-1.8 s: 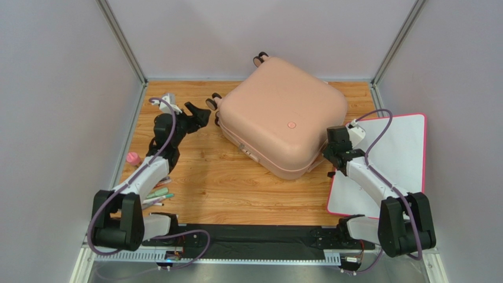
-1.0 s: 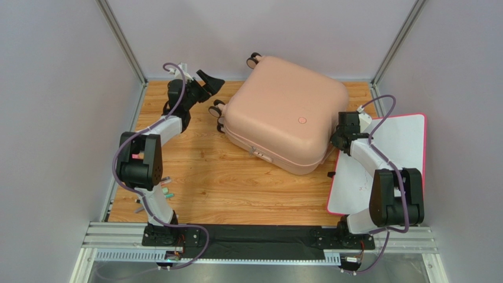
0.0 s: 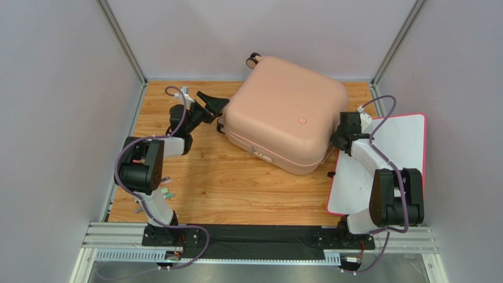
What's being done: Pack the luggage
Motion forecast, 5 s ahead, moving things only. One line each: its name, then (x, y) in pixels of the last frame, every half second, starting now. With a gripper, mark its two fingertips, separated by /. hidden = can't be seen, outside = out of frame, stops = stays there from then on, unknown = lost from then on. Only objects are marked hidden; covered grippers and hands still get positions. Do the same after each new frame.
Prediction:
pink hard-shell suitcase: (282, 114) (282, 114) (282, 114) (282, 114) (272, 127) (265, 137) (267, 141) (267, 142) (268, 141) (270, 138) (271, 132)
robot's left gripper: (222, 108)/(228, 99) (224, 104)/(228, 97) (225, 104)/(228, 99) (223, 107)/(228, 102) (214, 130)/(219, 126) (200, 144)/(205, 142) (200, 146)/(206, 144) (202, 144)/(209, 143) (200, 147)/(207, 146) (200, 132)/(208, 130) (200, 115)/(207, 111)
robot's right gripper: (337, 142)/(337, 143) (336, 142)/(337, 142) (336, 142)/(337, 142) (336, 141)/(336, 141) (329, 138)/(333, 140) (324, 155)/(343, 164) (328, 153)/(347, 166) (329, 154)/(348, 167) (331, 158)/(351, 171) (329, 163)/(347, 176) (322, 159)/(339, 173)

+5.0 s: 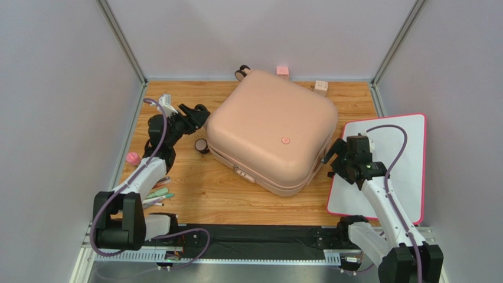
robot's left gripper: (200, 115)/(207, 112) (176, 115)/(191, 107) (205, 151)/(216, 152) (222, 167)/(231, 172) (228, 167)/(238, 173) (233, 167)/(238, 171) (236, 168)/(236, 168) (225, 162)/(225, 162) (225, 165)/(230, 168) (231, 170)/(240, 178) (235, 167)/(243, 175)
robot's right gripper: (322, 159)/(340, 173) (316, 162)/(330, 174) (316, 164)/(317, 165) (316, 164)/(317, 165) (316, 164)/(317, 165) (316, 164)/(317, 165) (317, 164)/(317, 165) (318, 166)/(319, 166) (318, 166)/(319, 166) (320, 168)/(321, 169) (321, 170)/(322, 170)

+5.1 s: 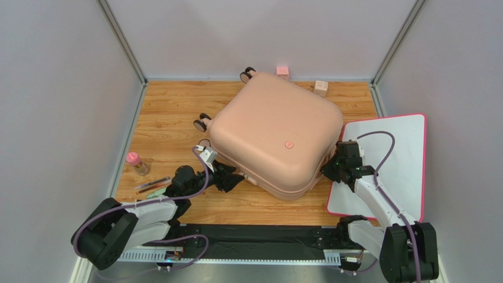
pink hard-shell suitcase: (274, 135) (275, 135) (275, 135) (276, 135) (277, 134) (277, 133) (279, 130) (281, 127) (282, 124) (282, 120) (279, 111)
robot's left gripper: (236, 168)/(244, 176) (240, 170)/(241, 171) (239, 168)/(239, 168) (229, 161)/(229, 161) (216, 153)/(216, 153) (212, 145)/(212, 145) (214, 138)/(214, 138) (214, 131)/(214, 131) (216, 125)/(216, 125) (188, 132)/(198, 127) (194, 117)/(203, 114)
robot's right gripper: (321, 170)/(322, 171) (321, 170)/(322, 171) (322, 171)/(323, 171) (323, 171)/(324, 172) (324, 172)/(325, 173) (323, 173)/(324, 174) (322, 172)/(323, 172) (321, 170)/(322, 171) (321, 169)/(322, 170) (328, 158)/(329, 159) (329, 139)/(330, 139)

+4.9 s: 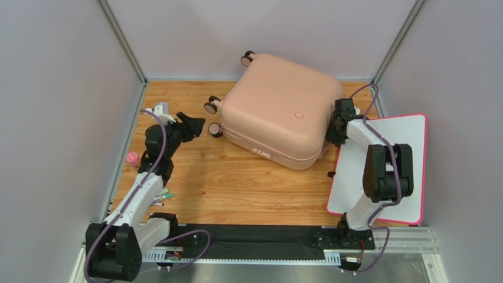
pink hard-shell suitcase: (279, 111) (279, 111) (278, 111) (276, 113) (269, 110) stops
robot's left gripper: (193, 122)/(203, 118) (202, 79)/(211, 75) (219, 89)/(227, 86) (228, 98)/(235, 98) (236, 127)/(242, 128) (193, 110)/(206, 106) (193, 114)/(204, 106) (185, 107)/(194, 98) (192, 103)/(198, 94) (195, 102)/(200, 95) (197, 112)/(202, 106)
robot's right gripper: (330, 140)/(331, 141) (327, 138)/(329, 138) (326, 139)/(327, 140) (321, 140)/(333, 145) (312, 137)/(327, 144) (314, 134)/(330, 141) (313, 147)/(329, 154) (312, 156)/(329, 164) (312, 158)/(329, 166) stops

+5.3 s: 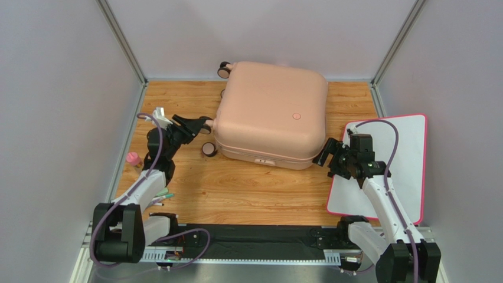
pink hard-shell suitcase: (270, 115) (272, 118) (278, 119) (280, 120) (280, 120) (280, 120) (280, 120) (280, 120) (282, 120) (287, 120) (290, 120)
robot's left gripper: (199, 123)/(203, 119) (201, 135)/(205, 133) (214, 144)/(216, 143) (229, 154)/(229, 154) (232, 168)/(234, 169) (221, 149)/(234, 158) (225, 137)/(237, 152) (236, 145)/(244, 160) (240, 148)/(246, 160) (255, 155)/(260, 166) (260, 158)/(266, 165)
robot's right gripper: (313, 160)/(330, 169) (306, 161)/(322, 168) (288, 172)/(304, 175) (294, 162)/(313, 166) (287, 169)/(305, 170) (252, 188)/(270, 184) (256, 184)/(275, 182) (275, 177)/(296, 179) (287, 167)/(309, 172) (284, 171)/(304, 172) (272, 185)/(287, 182)

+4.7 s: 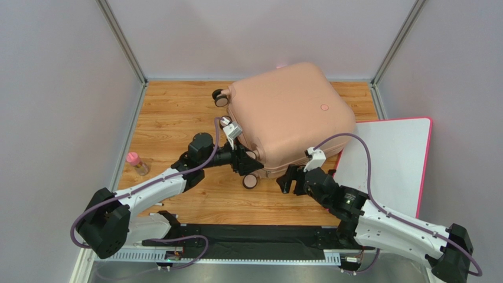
robot's right gripper: (278, 180)/(295, 178) (268, 182)/(283, 178) (266, 179)/(279, 174) (264, 178)/(276, 175) (265, 182)/(278, 178) (266, 181)/(278, 177) (265, 182)/(276, 178) (266, 181)/(275, 178) (272, 178)/(274, 177) (271, 177)/(271, 177) (264, 177)/(264, 177)

